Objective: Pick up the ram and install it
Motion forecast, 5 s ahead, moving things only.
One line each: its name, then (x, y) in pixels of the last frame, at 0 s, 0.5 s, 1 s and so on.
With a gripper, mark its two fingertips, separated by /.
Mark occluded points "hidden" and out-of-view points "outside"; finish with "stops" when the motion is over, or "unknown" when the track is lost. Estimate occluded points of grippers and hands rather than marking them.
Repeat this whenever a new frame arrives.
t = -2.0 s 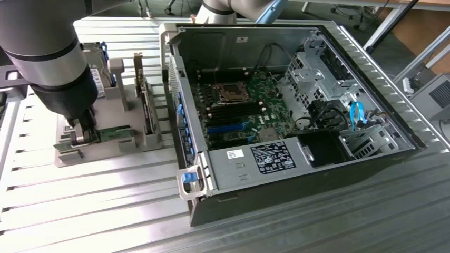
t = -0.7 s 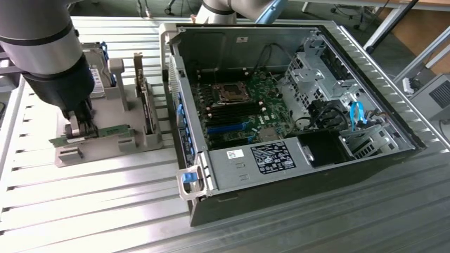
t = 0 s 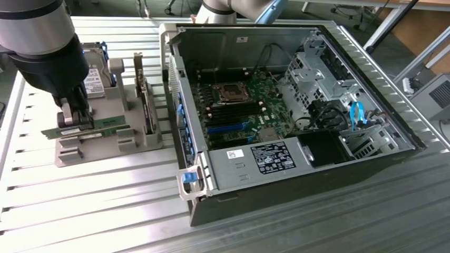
green RAM stick: (84, 127) (83, 127) (81, 123) (76, 115) (71, 106) (67, 98) (62, 89) (73, 89) (85, 88) (101, 87) (116, 86)
black two-finger gripper: (86, 129)/(85, 126) (85, 129)/(85, 125) (83, 125)/(83, 122) (79, 117)/(78, 113) (75, 108)/(74, 104) (70, 100)/(70, 96) (66, 91)/(65, 87) (77, 90)/(76, 86) (89, 90)/(88, 85) (104, 89)/(103, 84) (119, 88)/(118, 83)

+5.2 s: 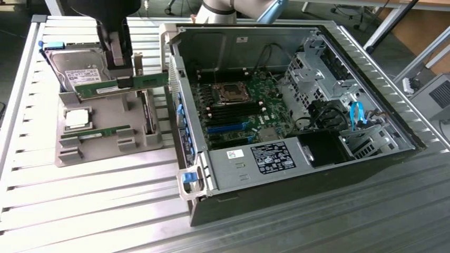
green RAM stick: (122, 86) (135, 85) (144, 84) (157, 84) (170, 83) (180, 82) (189, 82) (199, 81) (207, 80) (218, 80) (231, 78)
black two-finger gripper: (125, 87)/(124, 83) (140, 86)/(139, 81) (148, 85)/(147, 81) (160, 84)/(160, 80) (173, 84)/(172, 79) (183, 83)/(182, 79) (192, 82)/(192, 78) (202, 82)/(201, 78) (211, 81)/(210, 77) (221, 80)/(220, 76) (233, 79)/(232, 75)

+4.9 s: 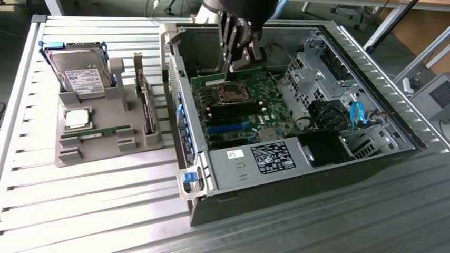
green RAM stick: (228, 79) (242, 77) (252, 77) (265, 75) (275, 72) (280, 64) (283, 61) (284, 61) (283, 62) (278, 64) (272, 65)
black two-finger gripper: (231, 79)/(230, 75) (244, 78)/(243, 74) (254, 78)/(253, 74) (269, 76)/(269, 72) (280, 72)/(279, 68) (284, 65)/(284, 61) (287, 62)/(287, 58) (289, 62)/(288, 59) (288, 63)/(288, 60) (283, 64)/(282, 61) (277, 66)/(276, 62)

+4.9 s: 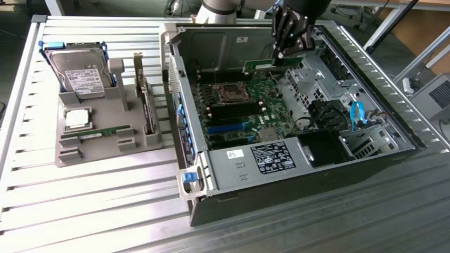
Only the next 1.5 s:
green RAM stick: (273, 65) (270, 67) (268, 69) (265, 71)
black two-finger gripper: (277, 65)/(276, 62) (275, 68)/(274, 64) (272, 70)/(272, 66) (270, 72)/(270, 69)

